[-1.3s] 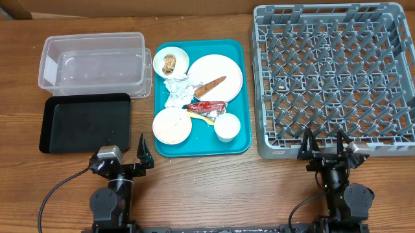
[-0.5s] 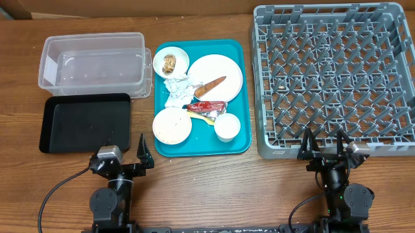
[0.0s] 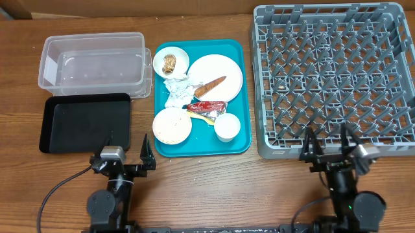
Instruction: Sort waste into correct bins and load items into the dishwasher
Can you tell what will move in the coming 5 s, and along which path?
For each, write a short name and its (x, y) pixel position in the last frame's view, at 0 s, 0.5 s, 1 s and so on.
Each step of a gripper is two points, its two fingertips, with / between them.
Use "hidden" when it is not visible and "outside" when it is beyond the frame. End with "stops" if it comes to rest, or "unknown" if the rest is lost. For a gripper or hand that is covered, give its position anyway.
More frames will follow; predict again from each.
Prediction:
crumpled white napkin: (182, 85) (182, 87) (182, 88) (183, 89) (159, 69) (134, 48) (120, 51) (114, 69) (112, 73) stops
white paper napkin: (180, 96) (180, 96) (180, 96) (180, 96) (180, 96) (180, 96) (180, 96) (180, 96) (178, 96) (176, 81) (140, 66)
robot's left gripper: (112, 136)/(146, 135) (110, 78)/(150, 84) (172, 61)/(202, 66) (168, 93)/(190, 88) (182, 90)/(182, 90) (163, 44)/(164, 44) (99, 60)/(129, 49) (165, 80)/(196, 80) (167, 97)/(188, 98) (177, 99)/(177, 99) (130, 34)/(130, 34)
robot's right gripper: (308, 128)/(342, 124) (319, 91)/(358, 89) (308, 80)/(342, 84) (306, 84)/(339, 88) (305, 85)/(338, 89) (305, 85)/(338, 90) (305, 85)/(338, 90) stops

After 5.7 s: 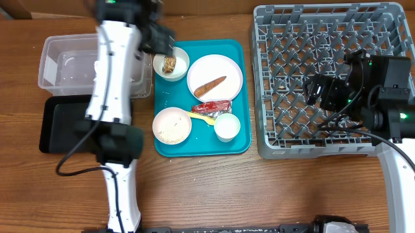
pink bowl: (172, 126) (172, 126) (172, 126) (164, 114) (142, 105) (116, 101) (90, 98) (108, 91) (137, 84) (181, 119) (180, 128)
white rice: (172, 129) (172, 129) (172, 129) (164, 118) (144, 114) (119, 120) (95, 126) (90, 127) stops
robot's left gripper: (146, 52)/(174, 54) (177, 103)/(202, 102) (186, 124)/(197, 122) (187, 123)/(187, 123) (126, 97)/(126, 97) (106, 105)/(106, 105) (81, 93)/(81, 93) (68, 93)/(68, 93) (134, 77)/(134, 77) (200, 123)/(200, 123) (187, 121)/(210, 126)

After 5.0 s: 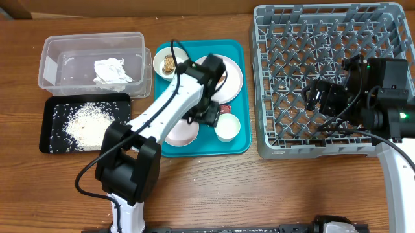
red foil wrapper: (211, 108) (211, 111) (212, 105) (154, 46) (134, 43) (127, 56) (121, 67) stops
white bowl: (171, 63) (171, 63) (171, 63) (171, 63) (171, 63) (171, 63) (171, 63) hidden hidden hidden (160, 41)
robot's left gripper: (187, 121)/(210, 126) (196, 104)/(217, 115) (203, 111)/(203, 111) (160, 48)/(160, 48) (95, 59)/(122, 50) (171, 46)/(196, 55) (180, 61)/(198, 68) (180, 68)/(188, 70) (181, 70)/(186, 71) (183, 72)/(185, 72) (181, 58)/(181, 58)

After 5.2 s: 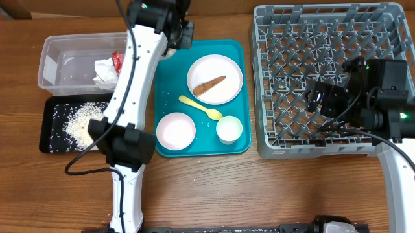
white bowl: (160, 41) (138, 69) (116, 96) (107, 109) (110, 104) (135, 72) (163, 69) (171, 87) (169, 93) stops
robot's left gripper: (178, 41)/(178, 41) (132, 49)/(132, 49) (100, 103)/(100, 103) (102, 101)/(102, 101) (98, 96)/(98, 96) (106, 60)/(106, 60) (187, 77)/(187, 77) (187, 96)/(187, 96) (181, 86)/(199, 90) (198, 73)/(214, 86) (205, 88)/(207, 90)

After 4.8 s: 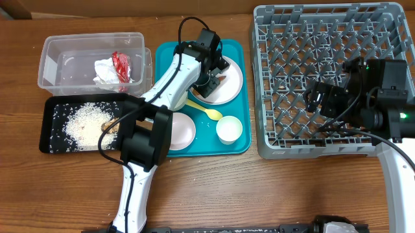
pink bowl: (176, 131) (176, 131) (176, 131) (176, 131) (176, 131) (176, 131) (176, 131) (176, 131) (176, 131) (174, 129) (183, 96)
brown food lump: (112, 126) (112, 126) (112, 126) (112, 126) (113, 126) (115, 126) (119, 118) stops
carrot: (209, 86) (209, 83) hidden (104, 100) (102, 118) (101, 126) (97, 131) stops
robot's left gripper: (202, 85)/(210, 92) (205, 85)/(207, 86) (177, 30)/(181, 31) (135, 78)/(139, 78) (101, 124)/(105, 123) (96, 137)/(104, 127) (86, 108)/(105, 93) (60, 66)/(92, 47) stops
robot's right gripper: (305, 98)/(338, 104) (305, 98)/(338, 104) (305, 98)/(338, 104) (305, 98)/(338, 104) (305, 97)/(338, 103) (305, 97)/(338, 103) (297, 85)/(323, 88) (194, 96)/(218, 91) (186, 124)/(203, 121) (192, 128)/(193, 128) (200, 102)/(201, 102)

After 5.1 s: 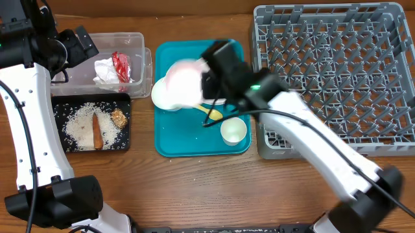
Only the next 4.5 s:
pink bowl: (187, 81) (277, 24) (298, 20) (294, 27) (281, 43) (279, 47) (276, 51) (274, 54) stops
white bowl: (169, 93) (169, 93) (169, 93) (169, 93) (169, 93) (169, 93) (169, 93) (169, 94) (171, 96) (178, 93)
robot's right gripper: (218, 79)/(218, 79) (322, 29)/(322, 29) (306, 37)/(306, 37) (304, 43)/(304, 43) (280, 51)/(291, 50) (254, 59)/(271, 56) (188, 82)/(208, 79) (185, 101)/(193, 100) (188, 102)/(193, 102) (194, 100)/(194, 100)

